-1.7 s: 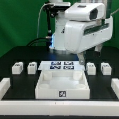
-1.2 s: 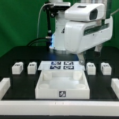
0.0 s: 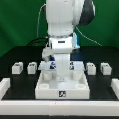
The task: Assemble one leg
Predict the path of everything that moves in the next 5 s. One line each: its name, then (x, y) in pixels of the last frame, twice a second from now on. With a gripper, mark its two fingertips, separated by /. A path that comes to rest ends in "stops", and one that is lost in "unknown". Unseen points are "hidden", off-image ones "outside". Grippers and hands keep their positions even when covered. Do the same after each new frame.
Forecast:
white square tabletop: (62, 85) (63, 85) (64, 86) (65, 86) (70, 88) (81, 90) (89, 92) (93, 93) stops
gripper: (62, 80)/(61, 72) (61, 79)/(61, 74) (61, 77)/(61, 76) (61, 77)/(61, 76) (61, 77)/(61, 76) (74, 80)/(73, 80) (86, 82)/(86, 82) (86, 83)/(86, 82) (87, 85)/(85, 80) (87, 87)/(85, 79) (87, 85)/(85, 77)

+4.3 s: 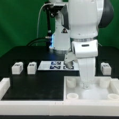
gripper: (87, 87)/(85, 79) (86, 87)/(85, 79) (89, 75)/(91, 68) (104, 63)/(113, 58) (101, 64)/(116, 61) (100, 64)/(118, 62) (100, 62)/(117, 60) (101, 64)/(118, 63) (101, 66)/(117, 65) (100, 69)/(116, 68) (105, 69)/(112, 68)

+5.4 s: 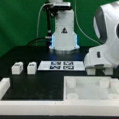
white table leg: (107, 69) (107, 67) (110, 53) (117, 47) (110, 50) (118, 52) (118, 70) (118, 82) (117, 82) (116, 82) (115, 82)
gripper: (105, 69)/(112, 68) (104, 67)/(112, 66) (106, 53)/(115, 51) (114, 42)/outside (104, 43)/(114, 42) (113, 39)/outside (114, 62)/outside (113, 73)/outside (111, 73)/outside (108, 73)/(118, 71) (109, 73)/outside

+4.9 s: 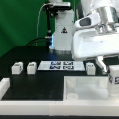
white table leg: (115, 82) (114, 82) (114, 86) (113, 85) (113, 85) (113, 85) (113, 85) (113, 85) (114, 85) (114, 86) (114, 86)
gripper: (109, 73)/outside (108, 73)/(118, 72) (107, 77)/(117, 76) (104, 78)/outside (101, 79)/outside (102, 78)/outside (106, 78)/outside (102, 82)/outside (108, 80)/outside (110, 81)/outside (113, 80)/(118, 85)

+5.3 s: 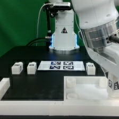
gripper: (111, 79)/outside (103, 80)/outside (101, 84)/outside (109, 82)/outside (111, 82)/(116, 85) (110, 81)/outside (105, 82)/outside (102, 85)/outside (108, 83)/outside (112, 82)/(117, 86) (112, 81)/outside

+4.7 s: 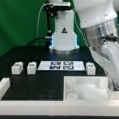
gripper: (113, 82)/(118, 86) (108, 81)/outside (104, 83)/outside (107, 84)/outside (109, 83)/outside (114, 81)/outside (108, 80)/outside (103, 83)/outside (105, 86)/outside (109, 84)/outside (111, 82)/(118, 86)

